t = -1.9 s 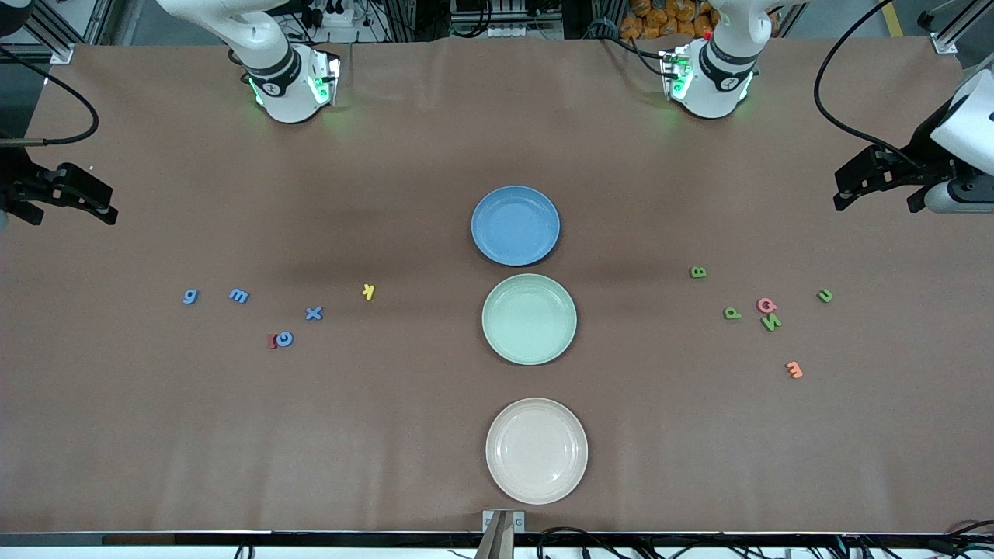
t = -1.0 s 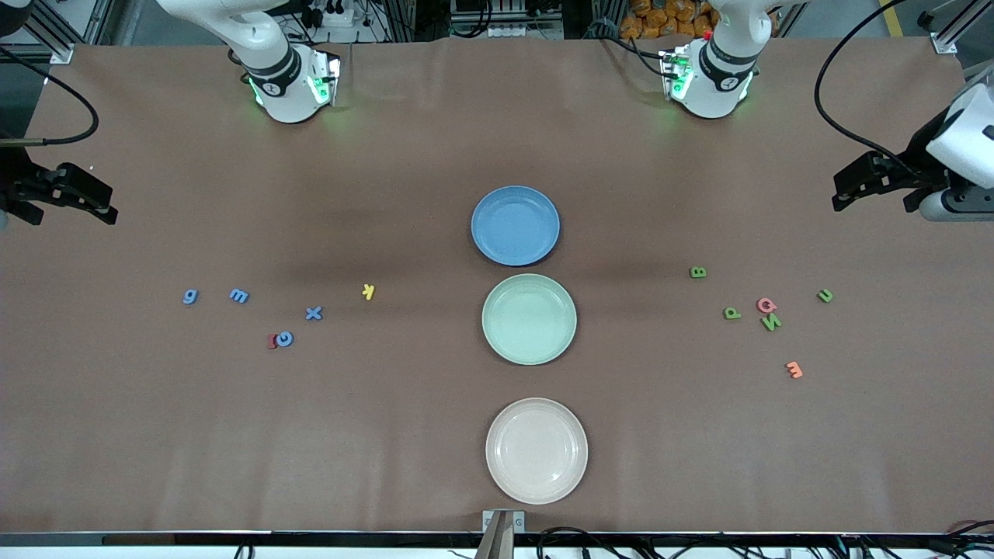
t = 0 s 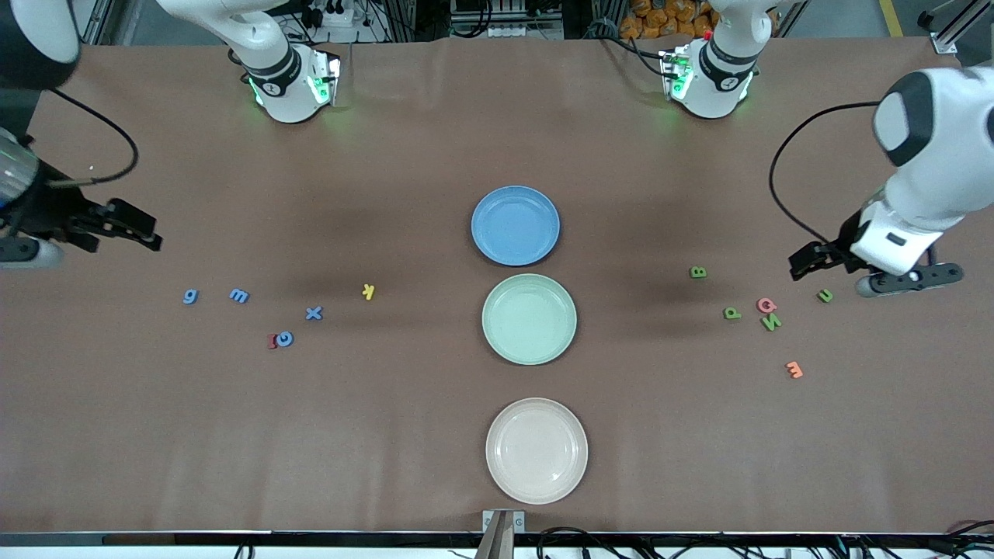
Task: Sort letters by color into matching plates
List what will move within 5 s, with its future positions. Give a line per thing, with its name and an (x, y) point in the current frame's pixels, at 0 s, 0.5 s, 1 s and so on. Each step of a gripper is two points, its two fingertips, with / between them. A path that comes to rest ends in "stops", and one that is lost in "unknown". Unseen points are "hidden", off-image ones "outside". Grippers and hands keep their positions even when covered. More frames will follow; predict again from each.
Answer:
blue letter X: (314, 314) (314, 314) (314, 314) (314, 314) (314, 314) (314, 314) (314, 314) (316, 311) (321, 307) (326, 302) (364, 285)
robot's left gripper: (797, 275)/(846, 268) (754, 290)/(793, 282) (732, 305)/(764, 295) (726, 311)/(755, 302) (722, 311)/(748, 302) (719, 317)/(744, 308) (724, 319)/(737, 315) (720, 324)/(733, 320) (683, 329)/(698, 327) (617, 331)/(632, 332) (553, 316)/(568, 318)
robot's right gripper: (99, 246)/(156, 245) (169, 270)/(219, 268) (225, 286)/(268, 285) (268, 301)/(307, 304) (289, 307)/(327, 311) (296, 311)/(333, 314) (306, 313)/(328, 315) (310, 315)/(325, 316) (310, 315)/(325, 316) (308, 306)/(323, 307) (357, 290)/(372, 291)

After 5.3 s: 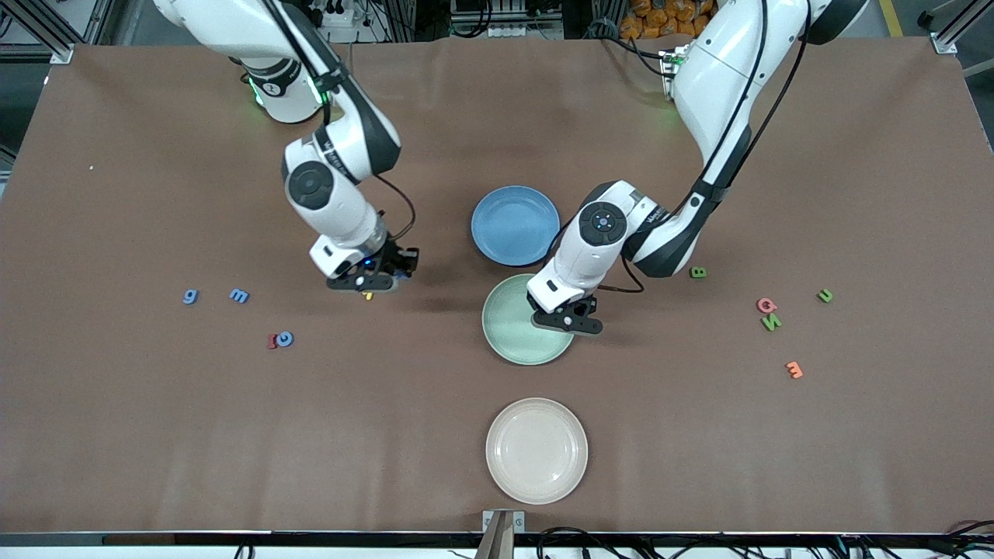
blue letter X: (401, 270) (460, 235) hidden hidden (497, 234) stops
robot's left gripper: (543, 315)/(558, 317) (535, 317)/(572, 323) (583, 340)/(627, 342) (635, 328)/(673, 328) (683, 302)/(717, 298) (698, 292)/(730, 287) (688, 279)/(718, 273) stops
robot's right gripper: (394, 272)/(410, 272) (445, 239)/(460, 239) (482, 226)/(498, 226) (484, 223)/(510, 224) (468, 226)/(507, 229) (410, 249)/(452, 256) (329, 279)/(371, 292) (246, 294)/(282, 316) (206, 296)/(244, 315) (201, 297)/(238, 314) (200, 294)/(235, 309)

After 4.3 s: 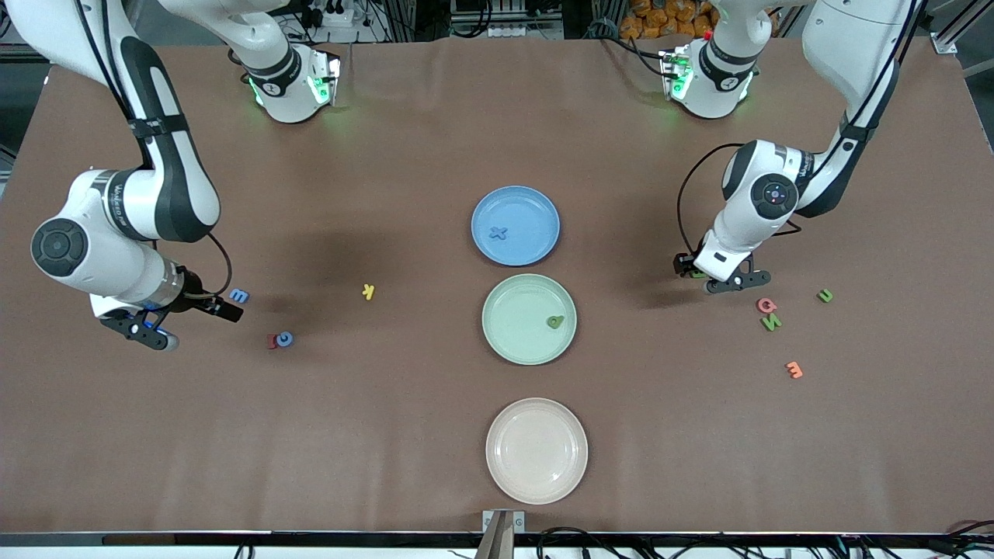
green letter B: (697, 272) (697, 272) (697, 272) (697, 275) (696, 278) hidden hidden hidden hidden hidden (528, 315)
robot's left gripper: (682, 273)/(709, 269) (685, 272)/(712, 269) (684, 272)/(709, 268) (688, 273)/(702, 271) (689, 280)/(703, 278) (664, 302)/(680, 301) (598, 306)/(613, 306) (553, 316)/(568, 315) (517, 311)/(536, 309) (510, 322)/(550, 318) (561, 345)/(604, 338)
robot's right gripper: (200, 297)/(238, 314) (199, 295)/(235, 311) (203, 295)/(237, 310) (209, 299)/(241, 314) (213, 295)/(246, 310) (220, 294)/(246, 306) (227, 297)/(244, 305) (227, 297)/(244, 305) (228, 298)/(244, 305) (229, 298)/(243, 304) (240, 302)/(256, 306)

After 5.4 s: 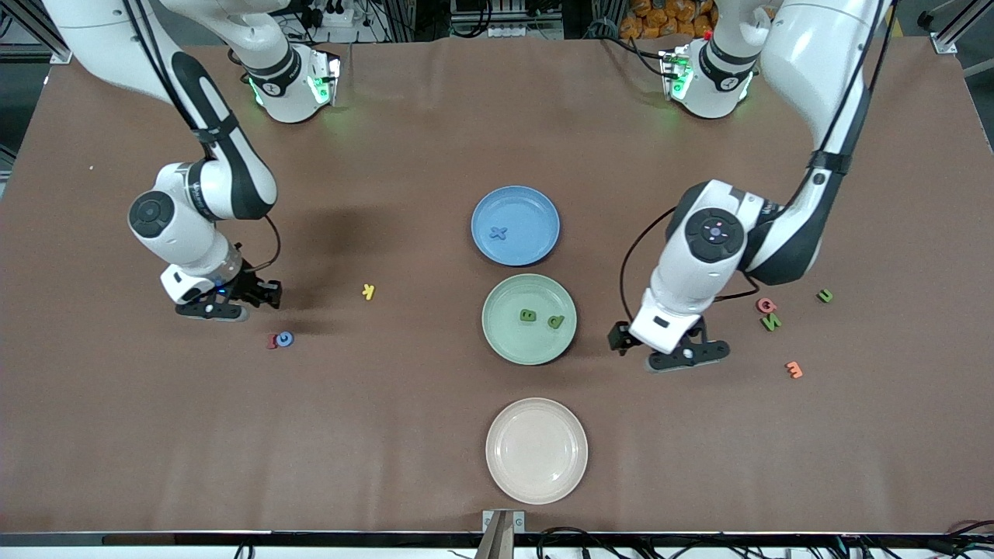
robot's left gripper: (621, 351)/(666, 342) (701, 351)/(743, 334) (745, 339)/(782, 317) (767, 336)/(799, 311) (761, 341)/(790, 317) (767, 339)/(796, 315) (761, 337)/(789, 315) (764, 333)/(776, 324) (748, 334)/(759, 327) (705, 335)/(719, 329) (635, 317)/(650, 312)
robot's right gripper: (258, 304)/(275, 305) (315, 296)/(332, 294) (381, 281)/(398, 274) (444, 257)/(459, 247) (484, 241)/(497, 230) (496, 234)/(512, 222) (477, 241)/(509, 218) (417, 264)/(457, 245) (336, 301)/(380, 288) (256, 323)/(302, 311) (195, 327)/(241, 316)

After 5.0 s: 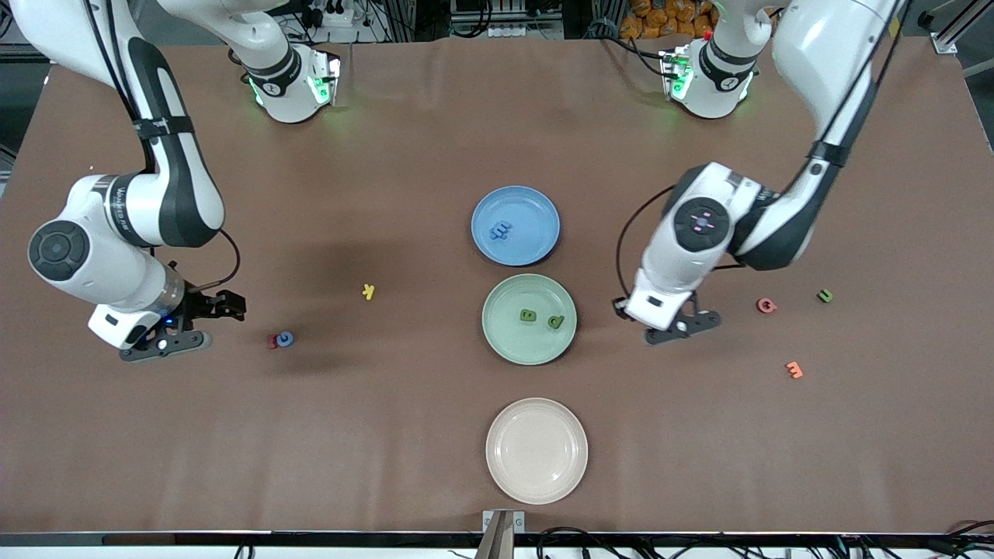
robot's left gripper: (634, 317)/(649, 312) (569, 301)/(584, 298) (530, 300)/(544, 296) (522, 297)/(540, 292) (533, 319)/(571, 304) (602, 336)/(643, 321) (658, 347)/(697, 329) (701, 343)/(743, 327) (725, 333)/(768, 319) (757, 327)/(800, 314) (785, 310)/(827, 298)
robot's right gripper: (194, 327)/(241, 316) (197, 312)/(237, 328) (226, 313)/(239, 352) (247, 312)/(247, 355) (258, 317)/(258, 358) (270, 322)/(270, 361) (277, 320)/(278, 358) (284, 327)/(284, 357) (286, 337)/(286, 352) stops

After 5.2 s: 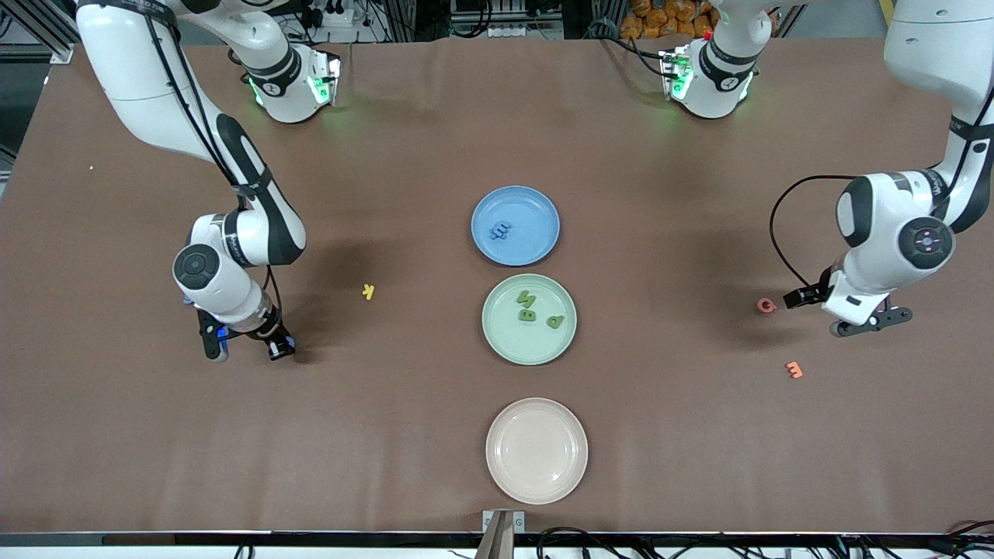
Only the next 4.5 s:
robot's left gripper: (793, 305)/(834, 293) (811, 293)/(851, 284) (812, 296)/(847, 284) (812, 300)/(839, 287) (814, 301)/(837, 287) (819, 304)/(838, 292) (821, 302)/(833, 294) (822, 301)/(831, 296) (818, 321)/(829, 319) (759, 348)/(771, 349)
robot's right gripper: (285, 337)/(289, 351) (284, 338)/(290, 351) (284, 339)/(290, 351) (306, 333)/(315, 344) (312, 328)/(323, 339) (341, 319)/(354, 328) (393, 290)/(408, 297) (453, 254)/(469, 257) (490, 221)/(506, 222) (497, 222)/(518, 223)

